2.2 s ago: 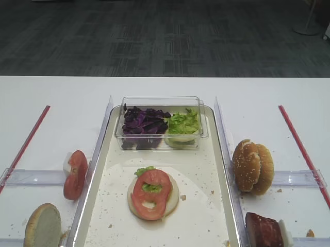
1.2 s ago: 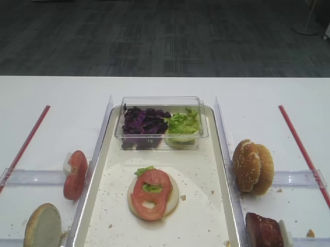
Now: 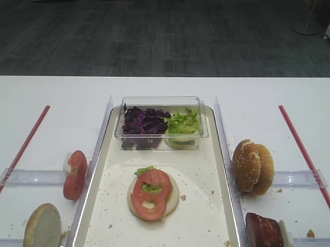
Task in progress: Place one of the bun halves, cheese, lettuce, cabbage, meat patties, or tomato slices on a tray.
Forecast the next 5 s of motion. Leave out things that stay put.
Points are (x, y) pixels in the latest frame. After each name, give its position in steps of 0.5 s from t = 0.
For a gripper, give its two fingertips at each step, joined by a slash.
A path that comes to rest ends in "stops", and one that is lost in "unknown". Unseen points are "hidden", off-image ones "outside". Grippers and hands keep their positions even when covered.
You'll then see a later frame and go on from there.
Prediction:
robot's right gripper: outside outside outside outside (316, 218)/outside outside outside (236, 239)/(270, 235) (232, 239)/(262, 238) (231, 244)/(260, 242) (232, 243)/(257, 241)

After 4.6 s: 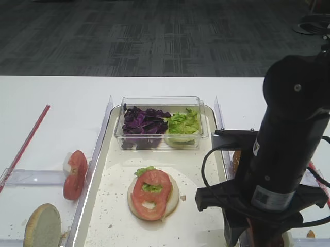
round meat patty slice: (252, 233) (252, 233) (252, 233) (252, 233) (253, 231) (252, 229) (253, 225) (250, 220) (243, 214) (234, 209) (187, 191)
robot's right gripper: (230, 243)/(259, 242) (235, 243)/(258, 241) (242, 240)/(257, 239) (249, 240)/(257, 239) (250, 233)/(258, 231) (251, 232)/(259, 231) (251, 228)/(259, 226) (250, 217)/(258, 215) (248, 213)/(256, 212) (230, 213)/(238, 211) (183, 193)/(190, 192)

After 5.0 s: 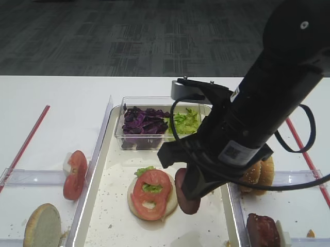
round meat patty slice: (187, 191) (160, 171) (147, 165) (141, 167) (137, 164) (142, 167) (147, 173) (147, 182) (150, 185) (152, 185) (154, 187)
robot's right gripper: (183, 193)/(190, 192) (157, 177)/(163, 177) (148, 151)/(152, 154) (145, 165)/(148, 167) (140, 162)/(143, 165) (143, 166)/(147, 169) (149, 171)/(153, 174) (149, 183)/(152, 186) (152, 185)/(156, 187) (153, 184)/(157, 187) (149, 180)/(162, 190)

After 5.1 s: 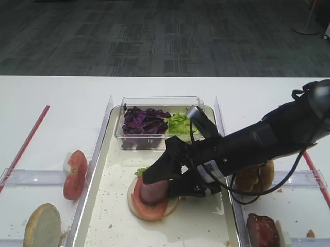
robot's right gripper: (147, 179)/(162, 190) (146, 176)/(161, 189) (159, 168)/(175, 179) (161, 166)/(177, 176) (164, 162)/(181, 170) (177, 148)/(197, 152) (204, 127)/(225, 126) (238, 126)/(263, 116) (247, 126)/(273, 115) (279, 116)/(308, 110) (306, 112)/outside

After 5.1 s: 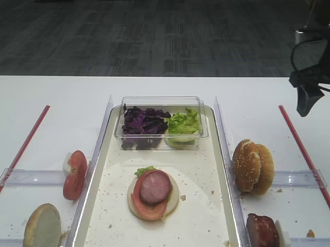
robot's right gripper: (305, 112)/outside (305, 112)/outside outside outside outside outside stops

